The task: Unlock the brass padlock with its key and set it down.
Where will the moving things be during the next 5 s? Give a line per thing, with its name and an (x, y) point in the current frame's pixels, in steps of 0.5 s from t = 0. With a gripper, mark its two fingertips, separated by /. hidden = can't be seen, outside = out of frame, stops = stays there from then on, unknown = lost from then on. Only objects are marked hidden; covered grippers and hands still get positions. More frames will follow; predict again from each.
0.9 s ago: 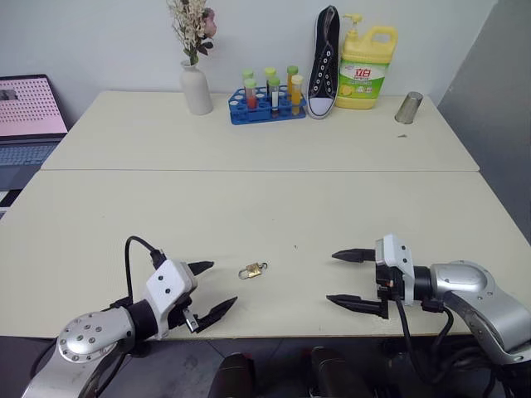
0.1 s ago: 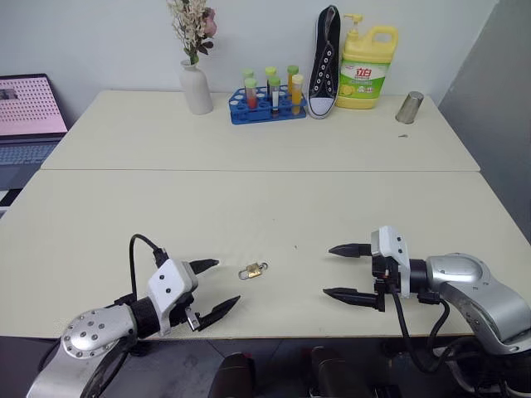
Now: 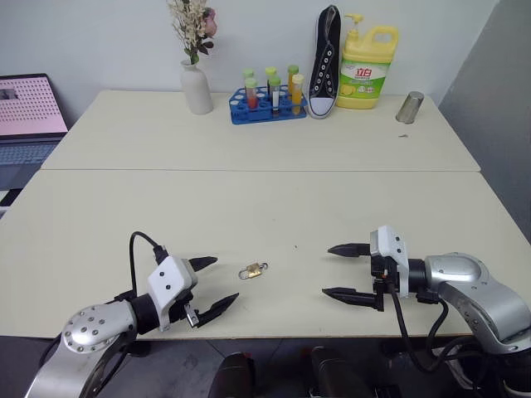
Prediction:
brass padlock with key: (253, 270) (253, 270) (255, 270) (256, 272) (290, 228) (302, 231) stops
left gripper: (218, 259)/(240, 293) (241, 249)/(258, 280) (251, 251)/(265, 282) (260, 266)/(264, 276) (296, 220)/(296, 234) (308, 223)/(304, 236) stops
right gripper: (327, 250)/(321, 290) (324, 251)/(316, 289) (324, 255)/(316, 293) (326, 251)/(318, 290) (340, 231)/(325, 263) (328, 226)/(315, 253) (316, 221)/(307, 240) (309, 233)/(309, 235) (309, 232)/(308, 235) (308, 233)/(307, 235) (307, 231)/(304, 237)

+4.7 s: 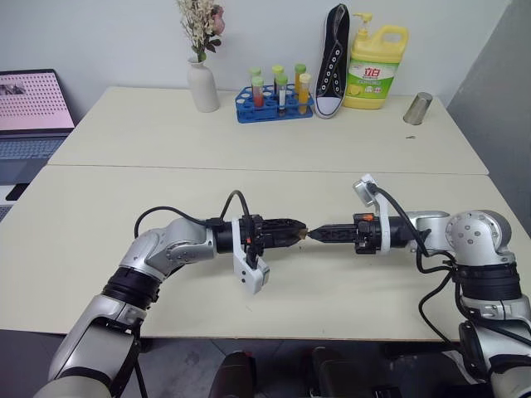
left gripper: (306, 226)/(302, 238) (306, 226)/(301, 240) (305, 227)/(300, 241) (305, 227)/(299, 242) (305, 230)/(300, 248) (297, 223)/(294, 247) (282, 209)/(284, 213) (292, 225)/(293, 228) (292, 237)/(292, 239) (295, 238)/(296, 241) (298, 233)/(298, 235)
right gripper: (308, 233)/(307, 235) (306, 229)/(302, 240) (304, 227)/(298, 243) (300, 230)/(296, 241) (300, 233)/(295, 241) (301, 234)/(296, 240) (306, 233)/(301, 242) (304, 235)/(300, 244) stops

